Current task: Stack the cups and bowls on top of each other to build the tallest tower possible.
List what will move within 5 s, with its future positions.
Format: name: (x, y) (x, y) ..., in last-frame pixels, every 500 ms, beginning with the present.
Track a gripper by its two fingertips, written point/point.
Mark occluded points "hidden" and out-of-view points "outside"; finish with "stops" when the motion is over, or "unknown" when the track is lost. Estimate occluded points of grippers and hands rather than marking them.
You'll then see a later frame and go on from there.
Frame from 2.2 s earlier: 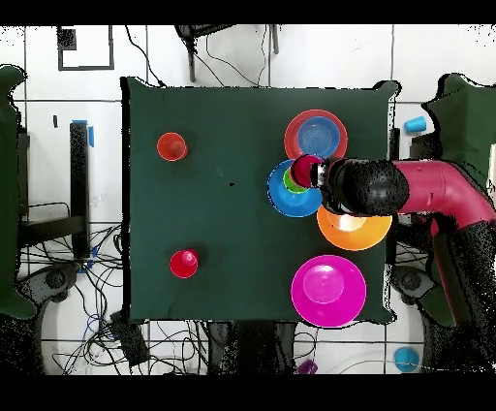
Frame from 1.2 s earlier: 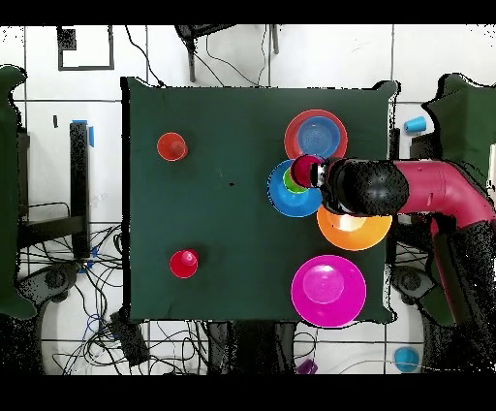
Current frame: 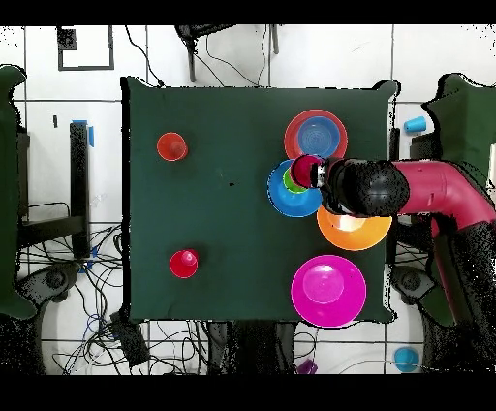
dark pink cup: (307, 171) (314, 173) (322, 175) (322, 174) (319, 174) (319, 174) (325, 177) (325, 178) (330, 191) (333, 198) (331, 201)
gripper: (323, 169)/(323, 169) (330, 171)/(330, 171) (339, 173)/(339, 173) (339, 172)/(339, 172) (336, 171)/(336, 171) (336, 172)/(336, 172) (341, 174)/(341, 174) (341, 176)/(341, 176) (346, 190)/(346, 190) (348, 196)/(348, 196) (344, 198)/(344, 198)

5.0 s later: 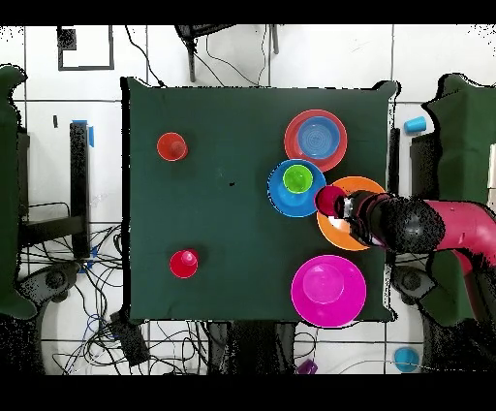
dark pink cup: (331, 201) (329, 202) (332, 203) (332, 203) (329, 200) (322, 198) (313, 200) (310, 200) (311, 197) (309, 192) (308, 190)
gripper: (344, 198)/(344, 198) (342, 199)/(342, 199) (345, 200)/(345, 200) (345, 200)/(345, 200) (345, 197)/(345, 197) (341, 191)/(341, 191) (327, 196)/(327, 196) (324, 195)/(324, 195) (325, 192)/(325, 192) (323, 187)/(323, 187) (321, 186)/(321, 186)

